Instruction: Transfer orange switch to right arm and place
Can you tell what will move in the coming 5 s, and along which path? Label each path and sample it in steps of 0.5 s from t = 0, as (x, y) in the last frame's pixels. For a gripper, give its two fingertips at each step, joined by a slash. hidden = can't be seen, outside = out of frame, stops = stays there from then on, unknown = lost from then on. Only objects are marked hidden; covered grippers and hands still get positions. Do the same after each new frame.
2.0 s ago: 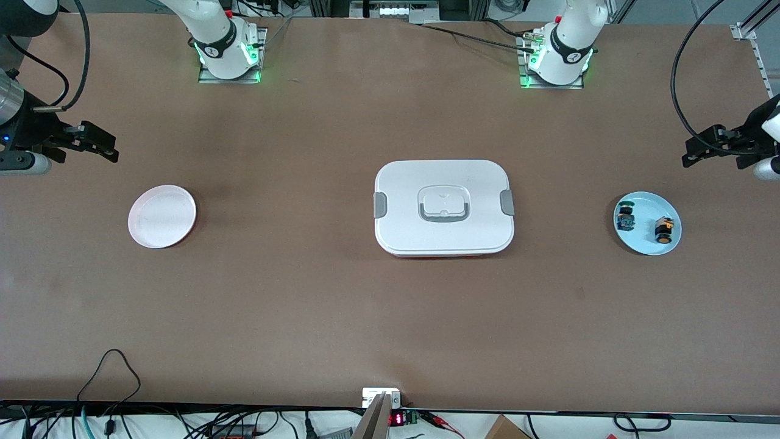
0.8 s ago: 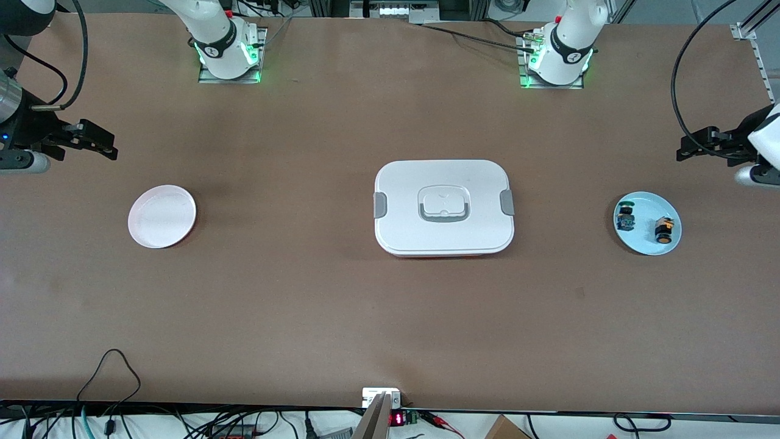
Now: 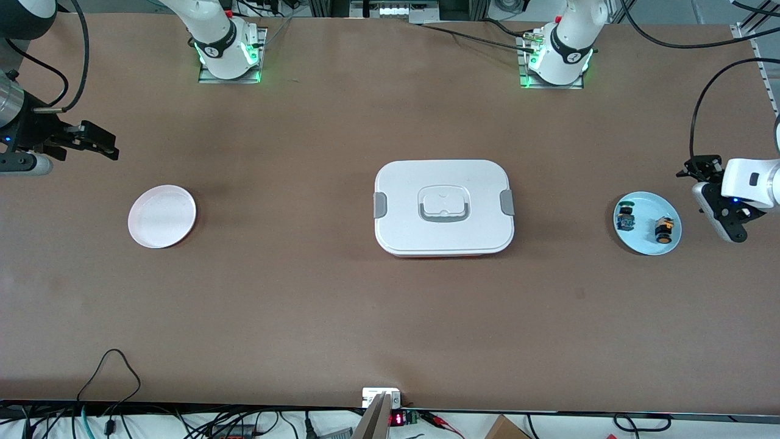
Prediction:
orange and black switch: (664, 229) (664, 229) (664, 229) (664, 229) (664, 229) (664, 229) (664, 230) (663, 232) (658, 232) (617, 223) (517, 204)
robot's left gripper: (680, 175)/(701, 208) (683, 197)/(693, 231) (687, 205)/(688, 239) (685, 208)/(684, 239) (673, 215)/(673, 245) (668, 217)/(669, 247) (664, 222)/(664, 247) (665, 224)/(665, 246) (658, 222)/(659, 246) (634, 209)/(632, 236) (521, 187)/(512, 217)

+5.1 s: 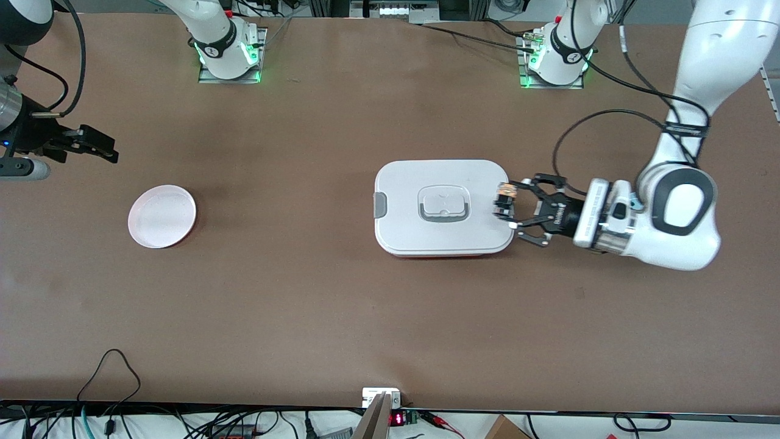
orange and black switch: (505, 201) (388, 188) (296, 144) stops
robot's left gripper: (508, 185)/(499, 215) (388, 174)/(383, 208) (293, 125)/(294, 161) stops
robot's right gripper: (65, 158)/(112, 158) (116, 163)/(153, 159) (187, 168)/(208, 161) (232, 162)/(233, 160) (257, 148)/(253, 154) (272, 132)/(272, 141) (280, 130)/(281, 138) (287, 132)/(289, 141) (291, 131)/(294, 139) (298, 130)/(299, 133) (297, 130)/(299, 132)

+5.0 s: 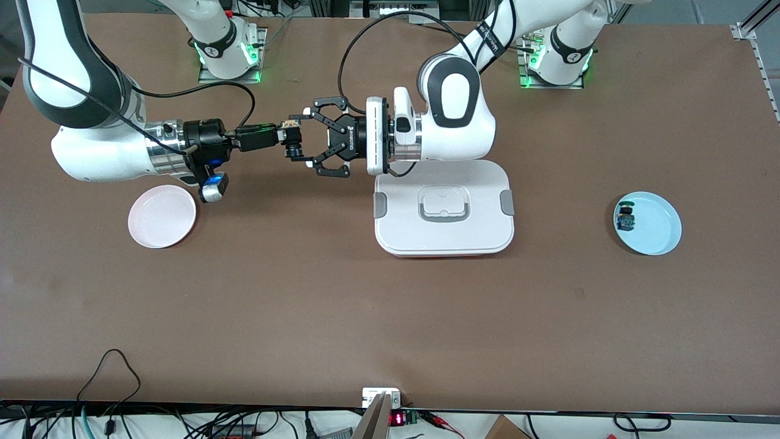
orange and black switch: (292, 140) (293, 139) (289, 142) (259, 155) (223, 168) (183, 181) (170, 192) (160, 202) (154, 211) (158, 209) (160, 210)
robot's left gripper: (289, 120)/(291, 157) (300, 125)/(304, 175) (396, 177)/(395, 230) (517, 231)/(518, 281) (602, 267)/(617, 317) (700, 258)/(724, 308) outside (740, 129)/outside (685, 158)/(740, 166) (679, 141)/(732, 148) (674, 143)/(727, 150)
robot's right gripper: (297, 130)/(299, 133) (300, 129)/(301, 131) (295, 134)/(297, 135) (260, 149)/(265, 148) (219, 166)/(228, 161) (172, 176)/(182, 168) (144, 200)/(152, 190) (138, 213)/(144, 202) (142, 217)/(147, 206) (147, 214)/(151, 204) (151, 215)/(155, 205)

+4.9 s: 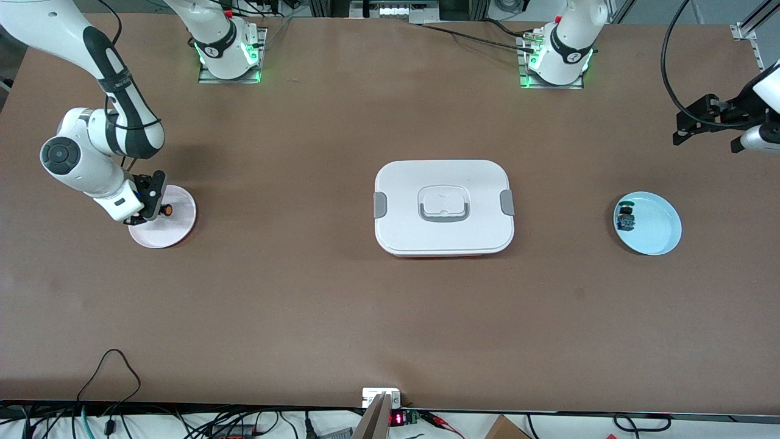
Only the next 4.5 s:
robot's left gripper: (676, 141)/(729, 148) (667, 161)/(719, 169) (657, 163)/(712, 171) (663, 167)/(719, 169) (659, 169)/(714, 167) stops
robot's right gripper: (150, 215)/(153, 205) (155, 216)/(158, 205) (144, 230)/(155, 200) (129, 237)/(151, 208) (134, 214)/(169, 197) (92, 158)/(134, 151) (67, 164)/(116, 164) (70, 156)/(118, 159) (71, 153)/(117, 155) (64, 154)/(111, 156)

